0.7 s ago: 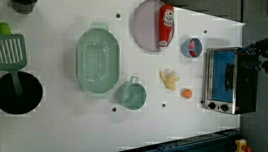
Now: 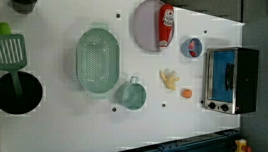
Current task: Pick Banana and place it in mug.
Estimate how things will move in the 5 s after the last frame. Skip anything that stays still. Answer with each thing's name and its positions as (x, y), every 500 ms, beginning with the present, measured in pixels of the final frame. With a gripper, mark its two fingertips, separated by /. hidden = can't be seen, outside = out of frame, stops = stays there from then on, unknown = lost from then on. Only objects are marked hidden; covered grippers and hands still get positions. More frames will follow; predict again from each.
yellow peeled toy banana: (170, 80) (170, 80) (169, 80) (169, 80) (169, 80) (169, 80) (174, 79) (196, 78) (218, 78) (194, 88) (152, 94)
black robot gripper: outside (192, 81)/(205, 90) (185, 81)/(198, 89) (172, 80)/(185, 87) (162, 80)/(175, 85) (163, 78)/(172, 82) (170, 76)/(174, 78) (191, 74)/(196, 76) (212, 73)/(218, 75) (187, 83)/(194, 85) (147, 90)/(153, 92)

